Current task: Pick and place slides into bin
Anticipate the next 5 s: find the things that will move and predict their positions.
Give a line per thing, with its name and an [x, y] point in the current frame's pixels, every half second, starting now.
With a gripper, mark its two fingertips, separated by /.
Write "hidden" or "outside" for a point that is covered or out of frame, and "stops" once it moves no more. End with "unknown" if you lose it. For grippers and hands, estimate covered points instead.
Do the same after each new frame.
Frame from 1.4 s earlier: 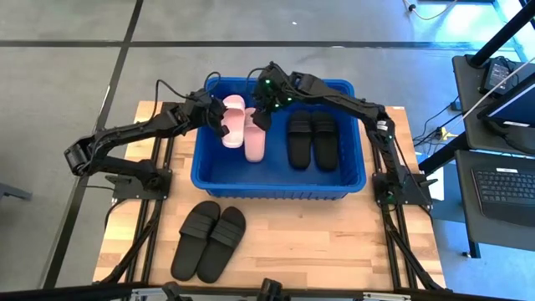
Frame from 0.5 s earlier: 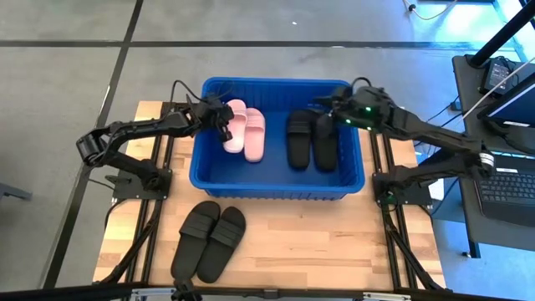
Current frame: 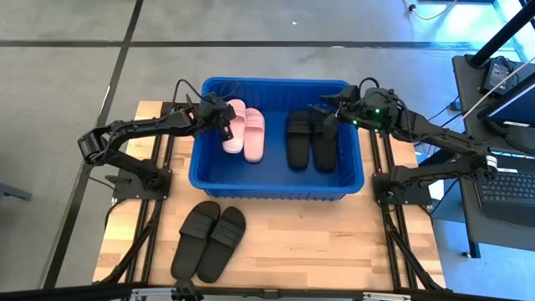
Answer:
pink slide: [234, 126] [233, 127] [232, 129] [231, 130] [229, 133] stops
left gripper: [228, 113]/[233, 115] [227, 114]/[232, 116] [226, 115]/[231, 117] [225, 116]/[230, 118] [223, 119]/[228, 121] [221, 117]/[235, 122] [228, 114]/[240, 127] [227, 139]/[226, 158] [210, 177]/[206, 196] [192, 208]/[189, 227] [195, 224]/[196, 242]
right gripper: [318, 97]/[308, 106] [318, 98]/[309, 107] [318, 98]/[310, 108] [318, 99]/[310, 109] [318, 99]/[310, 109] [318, 99]/[310, 109] [317, 99]/[309, 110] [311, 101]/[303, 113] [304, 104]/[296, 116] [302, 107]/[295, 119] [302, 108]/[295, 120]

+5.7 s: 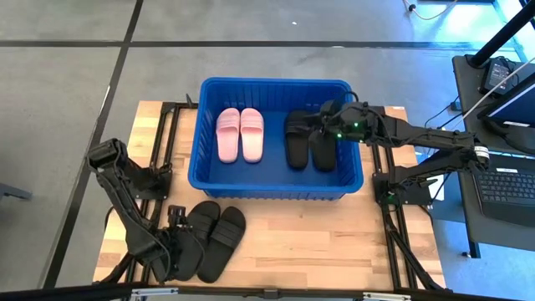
large black slide: [195, 240] [195, 239] [195, 239] [195, 238] [194, 237] [190, 237] [183, 239] [185, 240] [194, 241] [223, 191] [241, 152]
left gripper: [196, 231]/[201, 248] [187, 228]/[196, 245] [182, 227]/[193, 241] [181, 227]/[191, 238] [182, 226]/[191, 235] [181, 226]/[188, 231] [177, 227]/[182, 230] [181, 227]/[185, 231] [194, 227]/[196, 231] [216, 181]/[218, 185] [232, 139]/[235, 143]

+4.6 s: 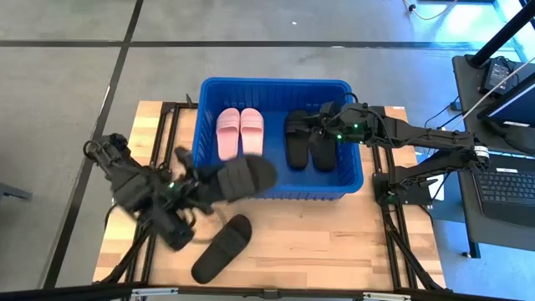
large black slide: [229, 181] [243, 145] [258, 116] [273, 116] [274, 112] [275, 107] [275, 106] [276, 107] [278, 108] [284, 110] [286, 114]
left gripper: [220, 171]/[222, 176] [235, 131]/[238, 135] [251, 100]/[255, 103] [268, 99]/[271, 102] [268, 94]/[271, 98] [268, 90]/[272, 94] [269, 89]/[272, 93] [269, 90]/[272, 94] [270, 92]/[273, 95] [274, 93]/[277, 97] [275, 97]/[278, 100]
right gripper: [302, 118]/[296, 130] [305, 115]/[300, 128] [306, 113]/[302, 126] [299, 114]/[294, 128] [296, 113]/[292, 130] [294, 112]/[290, 133] [294, 108]/[287, 129] [296, 104]/[283, 122] [298, 101]/[281, 118] [302, 97]/[282, 117] [301, 97]/[282, 116]

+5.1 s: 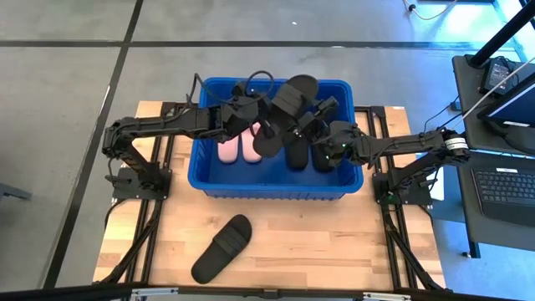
large black slide: [286, 115] [283, 116] [283, 118] [284, 120] [284, 121] [284, 121] [284, 122] [285, 123] [290, 119] [295, 133] [300, 147]
left gripper: [275, 98]/[278, 101] [276, 100]/[280, 103] [277, 102]/[281, 106] [278, 106]/[282, 109] [278, 107]/[282, 110] [278, 107]/[282, 111] [274, 105]/[284, 118] [273, 105]/[284, 124] [266, 116]/[271, 138] [242, 113]/[253, 124] [219, 110]/[235, 110]
right gripper: [301, 97]/[282, 116] [297, 98]/[281, 116] [295, 100]/[280, 117] [294, 102]/[281, 118] [293, 105]/[284, 117] [292, 109]/[287, 115] [292, 110]/[288, 115] [292, 111]/[288, 115] [299, 108]/[296, 112] [301, 124]/[297, 128] [302, 140]/[298, 143]

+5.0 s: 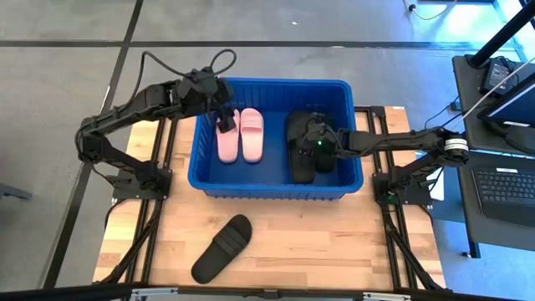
large black slide: [300, 147] [300, 155] stops
left gripper: [219, 110]/[235, 110] [213, 104]/[231, 101] [212, 102]/[229, 99] [211, 102]/[229, 99] [211, 102]/[229, 99] [211, 102]/[229, 99] [211, 102]/[229, 99] [216, 106]/[233, 107] [247, 153]/[241, 171] [234, 197]/[221, 220] [221, 230]/[206, 255]
right gripper: [302, 140]/[298, 143] [302, 148]/[298, 151] [302, 150]/[298, 153] [303, 149]/[297, 156] [303, 145]/[295, 158] [302, 142]/[291, 158] [299, 137]/[288, 155] [293, 126]/[283, 141] [290, 123]/[282, 139] [288, 122]/[281, 139] [285, 124]/[279, 140]

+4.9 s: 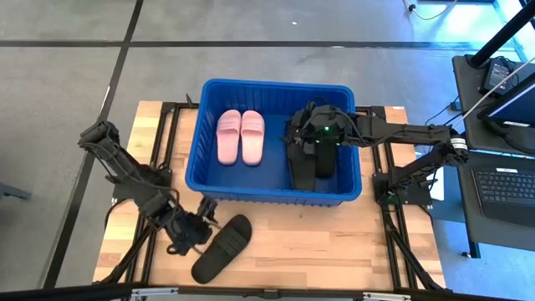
left gripper: [222, 229]/[205, 255] [216, 235]/[210, 257] [213, 237]/[217, 256] [212, 237]/[220, 255] [213, 237]/[220, 254] [213, 237]/[221, 252] [214, 235]/[220, 242] stops
right gripper: [287, 122]/[280, 139] [280, 133]/[273, 147] [277, 138]/[270, 152] stops

